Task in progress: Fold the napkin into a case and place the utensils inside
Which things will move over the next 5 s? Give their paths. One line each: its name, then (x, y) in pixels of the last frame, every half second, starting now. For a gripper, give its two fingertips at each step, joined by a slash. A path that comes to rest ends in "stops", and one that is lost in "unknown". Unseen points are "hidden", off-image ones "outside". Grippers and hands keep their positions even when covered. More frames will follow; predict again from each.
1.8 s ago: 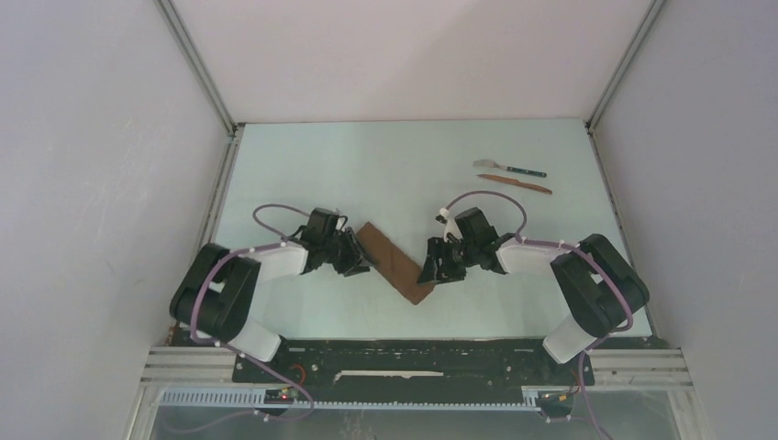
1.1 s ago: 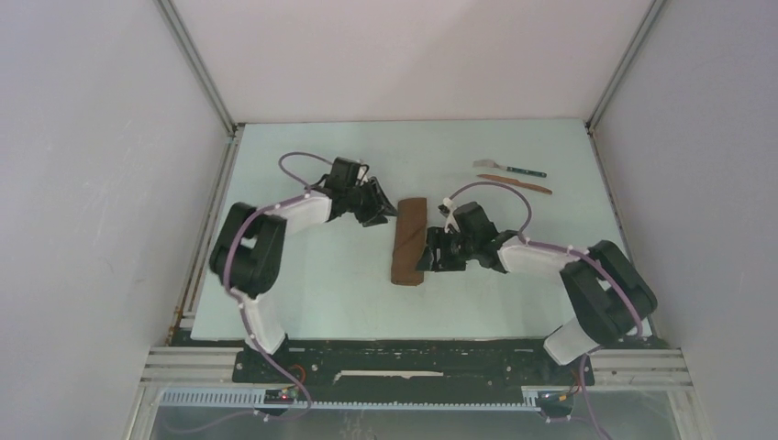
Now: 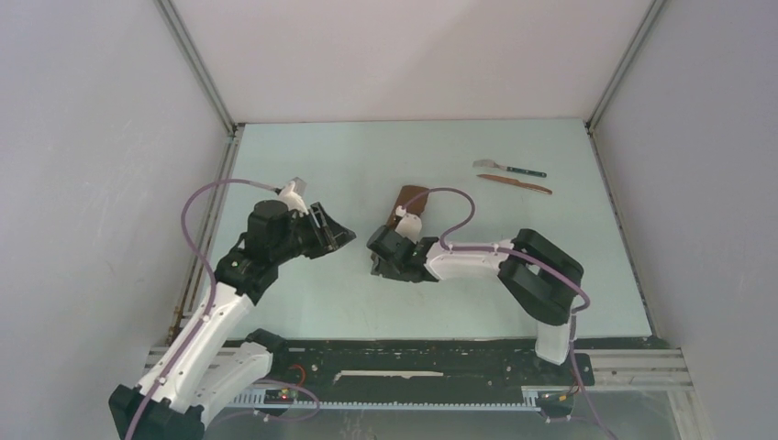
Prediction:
brown folded napkin: (400, 225) (404, 201) (408, 178) (411, 162) stops
fork with teal handle: (509, 168) (509, 168) (509, 168) (509, 168) (509, 168) (509, 168) (509, 168) (498, 169) (482, 170) (450, 202) (414, 252)
robot's left gripper: (342, 237)/(353, 233) (326, 238)/(338, 234) (328, 240)/(339, 236) (339, 238)/(351, 234) (347, 245)/(359, 239) (354, 237)/(366, 232) (354, 237)/(366, 231) (354, 235)/(366, 230) (355, 231)/(369, 227) (371, 221)/(384, 245) (383, 250)/(383, 272)
robot's right gripper: (378, 267)/(394, 270) (375, 210)/(387, 218) (364, 190)/(388, 198) (456, 166)/(484, 161) (520, 174)/(540, 168) (527, 171)/(544, 162) (521, 174)/(533, 163) (517, 167)/(518, 165) (507, 166)/(507, 166) (451, 203)/(451, 203) (414, 266)/(414, 266)

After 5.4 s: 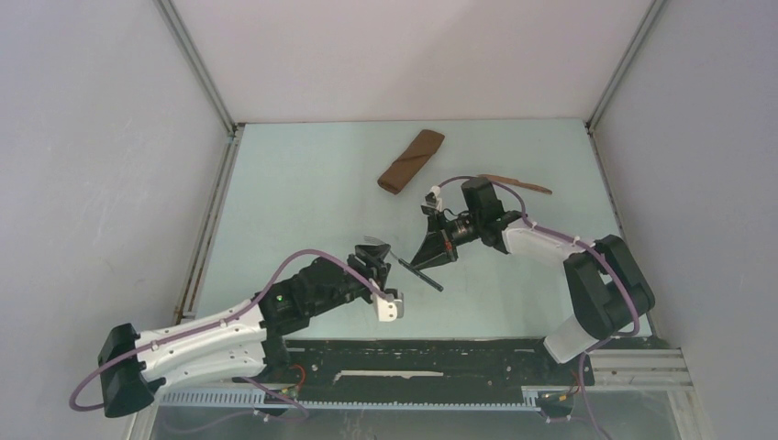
fork with teal handle: (404, 263) (406, 266) (408, 267) (409, 266) (399, 263) (388, 269) (388, 269) (388, 270) (387, 246) (384, 200) (380, 203)
robot's left gripper: (389, 245)/(391, 262) (394, 248)/(395, 263) (398, 250)/(398, 257) (394, 258)/(395, 262) (397, 251)/(397, 251) (385, 261)/(393, 275) (379, 263)/(387, 275) (387, 270)/(387, 271) (389, 255)/(389, 255) (387, 200)/(387, 200) (385, 198)/(385, 198)
robot's right gripper: (410, 268)/(410, 268) (412, 272)/(412, 272) (413, 272)/(413, 272) (417, 256)/(417, 256) (434, 242)/(434, 242) (455, 257)/(455, 257) (458, 257)/(458, 257) (465, 246)/(469, 248) (482, 242)/(491, 244) (479, 249)/(492, 252) (421, 238)/(430, 244)

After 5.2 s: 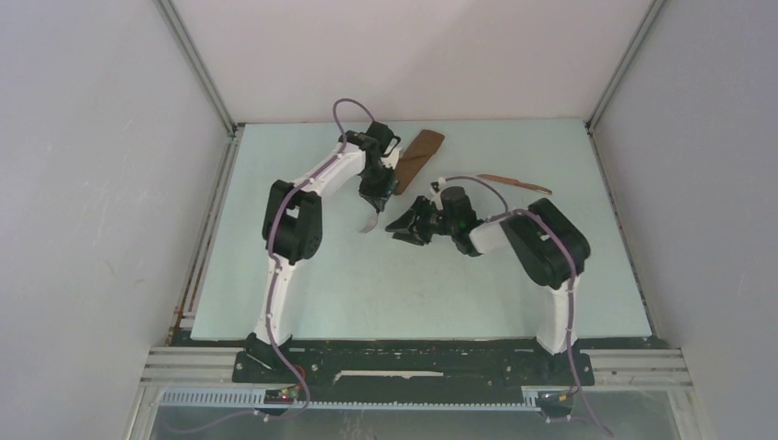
fork with teal handle: (378, 204) (380, 202) (381, 201) (381, 206) (381, 209) (382, 207) (386, 204) (391, 198) (395, 192) (400, 187) (404, 182)
robot's left gripper: (383, 209)/(383, 209) (382, 201)/(382, 201) (382, 200)/(382, 200) (380, 210)/(380, 210) (385, 208)/(385, 208) (384, 208)/(384, 208) (380, 203)/(384, 204) (373, 158)/(379, 156) (389, 168)/(394, 166) (390, 175)/(394, 173) (390, 178)/(394, 177)
robot's right gripper: (387, 227)/(393, 234) (376, 218)/(379, 224) (378, 220)/(380, 223) (379, 214)/(382, 218) (379, 222)/(381, 224) (376, 224)/(376, 224) (375, 220)/(375, 220) (391, 212)/(391, 212) (396, 207)/(396, 207) (398, 203)/(398, 203) (402, 195)/(402, 195)

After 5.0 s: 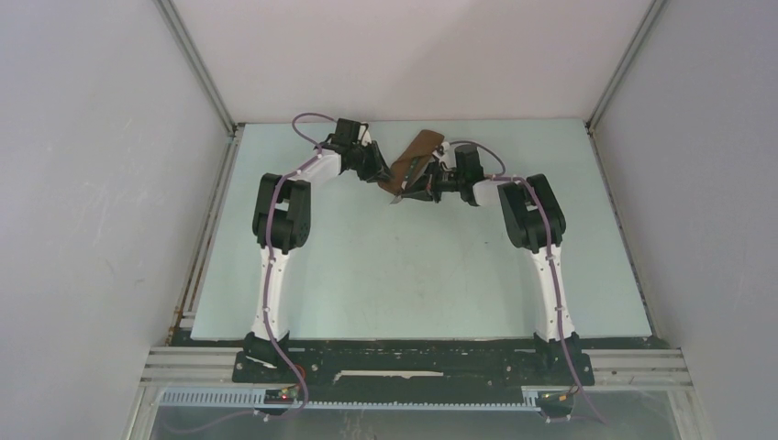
fork with teal handle: (405, 181) (410, 176) (415, 170) stops
robot's left gripper: (390, 179)/(394, 177) (390, 179)/(393, 177) (390, 180)/(394, 178) (390, 180)/(394, 178) (391, 180)/(396, 178) (391, 180)/(397, 177) (385, 164)/(400, 155) (399, 192)/(414, 187) (405, 207)/(422, 206) (404, 202)/(420, 202) (402, 196)/(418, 196)
robot's right gripper: (403, 194)/(403, 194) (408, 184)/(408, 184) (414, 178)/(414, 178) (414, 175)/(414, 175) (413, 174)/(414, 176) (419, 175)/(426, 183) (466, 167)/(483, 180) (502, 181)/(513, 198) (536, 172)/(546, 194) (533, 179)/(542, 196) (532, 187)/(532, 187)

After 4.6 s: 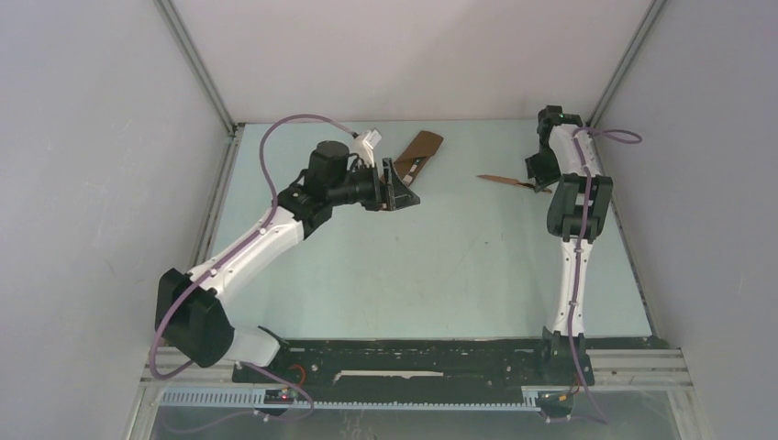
brown wooden knife: (515, 184) (514, 187) (514, 187) (514, 187) (508, 196) (502, 205) (494, 214) (476, 226) (457, 238) (460, 246) (464, 256)
robot's left gripper: (403, 199)/(419, 199) (401, 195)/(417, 195) (403, 213)/(418, 211) (411, 212)/(426, 210) (415, 208)/(428, 207) (409, 200)/(421, 200) (406, 218)/(418, 217) (422, 261)/(437, 262) (424, 264)/(440, 265) (446, 261)/(453, 259) (436, 259)/(447, 259)
robot's right gripper: (532, 180)/(539, 192) (530, 186)/(530, 186) (494, 209)/(501, 214) (521, 165)/(537, 185) (521, 182)/(530, 195) (526, 191)/(526, 191) (500, 218)/(500, 218) (474, 235)/(474, 235) (464, 233)/(464, 233) (462, 233)/(462, 233) (465, 231)/(488, 245)

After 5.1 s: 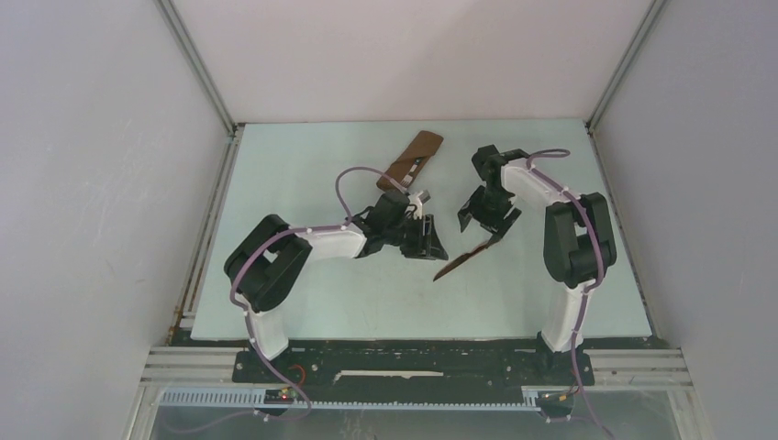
robot's left gripper: (437, 257)/(447, 257) (435, 257)/(446, 257) (437, 257)/(447, 257) (438, 265)/(451, 264) (444, 276)/(456, 275) (444, 274)/(456, 274) (444, 272)/(456, 272) (446, 263)/(458, 262) (451, 270)/(462, 268) (463, 278)/(463, 278) (445, 254)/(445, 254)
robot's right gripper: (466, 232)/(488, 246) (470, 247)/(481, 257) (474, 258)/(479, 264) (476, 261)/(476, 261) (473, 256)/(473, 256) (477, 250)/(490, 263) (482, 258)/(485, 260) (483, 260)/(483, 260) (484, 257)/(484, 257) (482, 255)/(482, 255) (449, 231)/(470, 243)

